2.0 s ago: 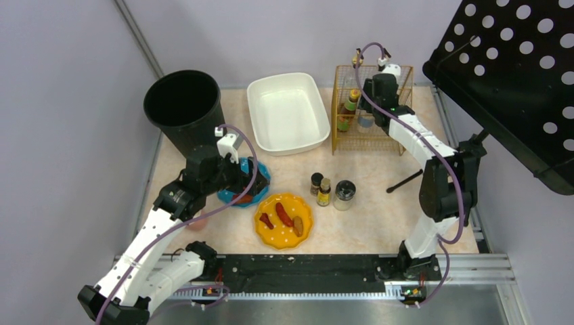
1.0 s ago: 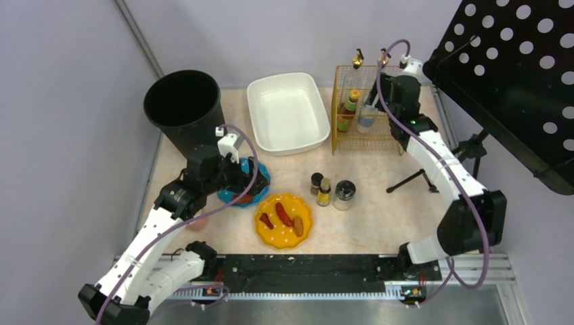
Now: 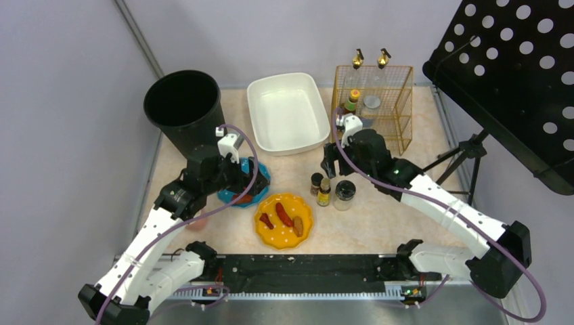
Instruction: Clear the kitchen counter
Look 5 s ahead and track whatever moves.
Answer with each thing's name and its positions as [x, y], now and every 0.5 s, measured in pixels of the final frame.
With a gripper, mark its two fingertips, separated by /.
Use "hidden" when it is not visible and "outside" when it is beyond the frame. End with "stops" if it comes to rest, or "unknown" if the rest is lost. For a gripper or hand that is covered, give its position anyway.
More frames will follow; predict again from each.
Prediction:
small yellow-label bottle: [324, 192] [324, 192] [324, 192] [324, 192] [324, 189] [326, 164] hidden hidden [353, 124] [344, 132] [344, 132]
robot's right gripper: [322, 164]/[340, 156] [316, 181]/[332, 170] [317, 186]/[328, 179] [320, 184]/[326, 180] [322, 183]/[327, 179] [325, 155]/[332, 151] [338, 126]/[346, 123] [355, 108]/[363, 107] [352, 107]/[359, 106] [344, 120]/[350, 119] [339, 118]/[352, 116]

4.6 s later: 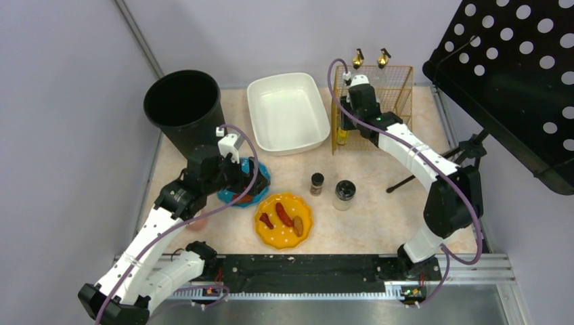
wide glass jar with black lid: [343, 195] [343, 195] [343, 195] [343, 195] [343, 195] [343, 195] [342, 196] [348, 175] hidden hidden hidden
robot's right gripper: [343, 119]/[350, 118] [338, 117]/[353, 116] [345, 121]/[363, 119] [334, 166]/[355, 160] [336, 188]/[360, 182] [334, 191]/[358, 186] [337, 191]/[350, 188] [341, 176]/[358, 172] [365, 139]/[384, 137] [375, 113]/[395, 110] [377, 98]/[395, 95]

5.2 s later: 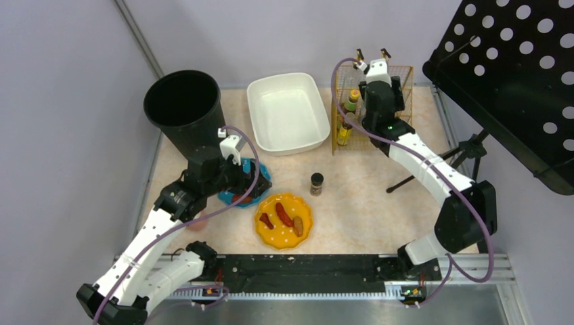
robot's right gripper: [381, 95]/[398, 92] [387, 98]/[404, 97] [390, 97]/[406, 99] [384, 102]/[400, 106] [384, 106]/[399, 109] [385, 103]/[404, 108] [387, 95]/[406, 101] [362, 113]/[379, 114] [329, 142]/[345, 136] [310, 175]/[325, 167] [307, 185]/[322, 176]

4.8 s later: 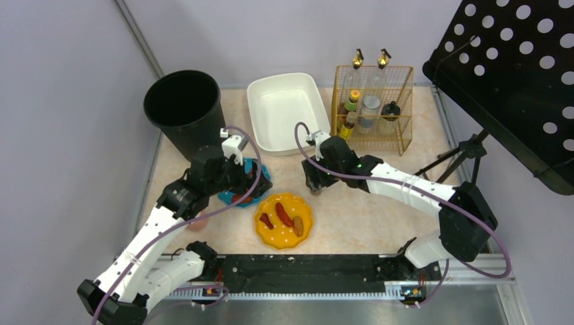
small black-capped spice shaker: [317, 184] [322, 173] [327, 163] hidden hidden hidden [363, 132] [364, 131] [365, 131] hidden [365, 131]
robot's right gripper: [307, 184]/[323, 175] [310, 183]/[320, 177] [316, 174]/[325, 170] [345, 141]/[355, 138] [372, 123]/[384, 123] [370, 123]/[380, 123] [360, 130]/[370, 130] [356, 129]/[373, 130] [358, 114]/[378, 115] [324, 151]/[342, 144] [310, 188]/[325, 179]

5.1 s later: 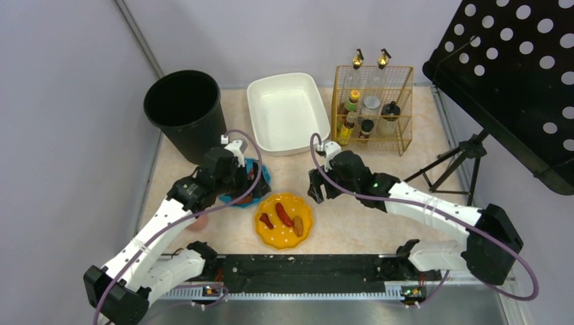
yellow plate with food: [283, 221] [283, 221] [283, 221] [285, 222] [292, 228] [304, 219] [308, 218] stops
robot's left gripper: [247, 188]/[269, 188] [248, 211]/[269, 206] [246, 219]/[266, 212] [245, 223]/[265, 216] [246, 225]/[266, 218] [256, 226]/[274, 220] [265, 224]/[282, 219] [274, 222]/[286, 217] [281, 220]/[286, 219] [285, 220]/[290, 219] [285, 220]/[291, 218]
robot's right gripper: [309, 192]/[324, 183] [308, 209]/[322, 201] [308, 211]/[318, 207] [307, 213]/[311, 212] [312, 209]/[312, 209] [328, 202]/[328, 202] [336, 202]/[336, 202] stops

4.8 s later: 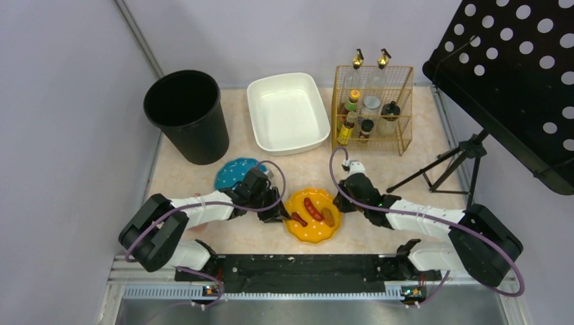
yellow plate with food: [312, 215] [311, 215] [309, 215] [307, 215] [303, 214] [300, 213] [301, 212] [304, 213] [307, 214] [309, 214] [307, 203]
robot's left gripper: [285, 220]/[290, 218] [284, 221]/[291, 218] [280, 222]/[288, 219] [276, 225]/[285, 222] [277, 225]/[286, 221] [281, 224]/[288, 221] [286, 222]/[291, 219] [289, 222]/[294, 219] [290, 223]/[294, 221] [293, 218]/[295, 216] [292, 208]/[295, 206]
robot's right gripper: [335, 201]/[335, 201] [335, 202]/[335, 202] [334, 206]/[334, 206] [331, 207]/[331, 207] [328, 207]/[329, 207] [325, 206]/[325, 206] [325, 206]/[325, 206] [330, 209]/[330, 209] [333, 217]/[333, 217] [335, 210]/[335, 210] [335, 195]/[336, 195]

